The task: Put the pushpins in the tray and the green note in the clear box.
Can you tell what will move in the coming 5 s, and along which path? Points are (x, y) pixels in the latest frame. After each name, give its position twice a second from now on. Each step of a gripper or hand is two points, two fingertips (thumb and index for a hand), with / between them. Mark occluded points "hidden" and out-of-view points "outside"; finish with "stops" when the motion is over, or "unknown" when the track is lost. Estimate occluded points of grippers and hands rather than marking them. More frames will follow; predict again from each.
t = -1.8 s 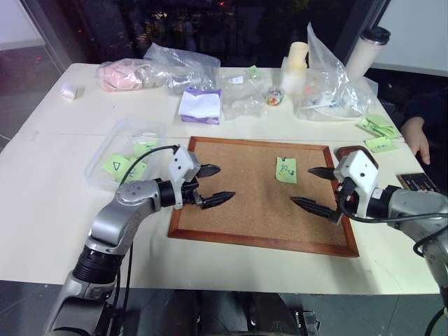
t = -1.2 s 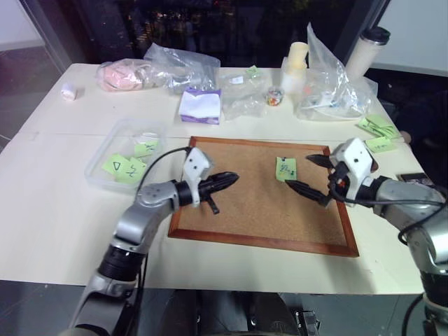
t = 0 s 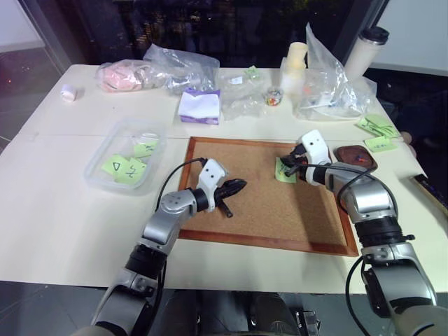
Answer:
dark pushpin: (283, 159) (283, 156) hidden hidden (351, 158) hidden (351, 159) (351, 159) hidden hidden hidden
green pushpin: hidden hidden (292, 172) (291, 172) (291, 172) hidden hidden (290, 172) (302, 156) hidden hidden
black smartphone: (435, 193) (442, 189) hidden hidden (443, 195) (444, 196) (444, 195) (444, 195) (445, 196) hidden hidden
right gripper: (281, 160)/(282, 158) (300, 158)/(301, 155) (346, 160)/(348, 157) (356, 160)/(358, 158) (344, 156)/(359, 151) (296, 164)/(319, 155) (286, 171)/(296, 166) (288, 173)/(290, 171) (300, 156)/(302, 154) (345, 160)/(347, 157) (348, 155)/(360, 154)

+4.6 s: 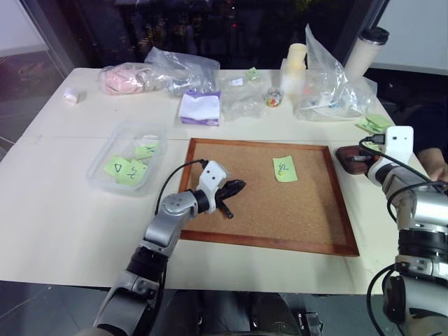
green paper note: (285, 169) (285, 169) (284, 169) (284, 169) (284, 165) (283, 156) (282, 154) (278, 157) (274, 160) (270, 166) (266, 169)
yellow pushpin: (281, 173) (281, 173) (280, 173) (280, 173) (280, 169) (280, 160) (278, 159) (274, 162) (273, 161) (287, 148) hidden
left gripper: (246, 183)/(245, 181) (246, 183)/(245, 181) (245, 183)/(244, 181) (246, 183)/(244, 181) (246, 183)/(244, 181) (246, 178)/(244, 177) (253, 152)/(252, 151) (264, 145)/(263, 144) (272, 157)/(270, 155) (269, 159)/(268, 158) (265, 163)/(264, 161)
right gripper: (354, 160)/(356, 158) (346, 154)/(361, 153) (300, 163)/(318, 156) (274, 173)/(284, 167) (278, 169)/(280, 167) (277, 160)/(279, 158) (276, 160)/(277, 158) (272, 163)/(273, 161) (271, 161)/(272, 159) (301, 148)/(302, 146) (363, 151)/(364, 148)

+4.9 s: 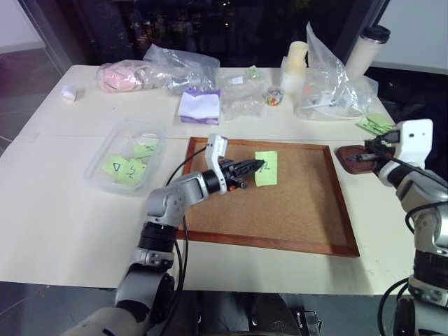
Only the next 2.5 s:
green paper note: (266, 168) (264, 175) (242, 172) (189, 154) (130, 153) (131, 158)
left gripper: (265, 162)/(264, 160) (264, 168)/(263, 167) (242, 166)/(240, 164) (188, 148)/(186, 146) (132, 144)/(131, 142) (172, 136)/(155, 125)
right gripper: (365, 146)/(366, 144) (355, 159)/(362, 156) (326, 161)/(342, 155) (269, 174)/(286, 158) (258, 181)/(276, 163) (275, 185)/(293, 167)
human hand: outside outside outside (433, 183)/(443, 187) (439, 192)/(447, 195) (438, 189)/(446, 198)

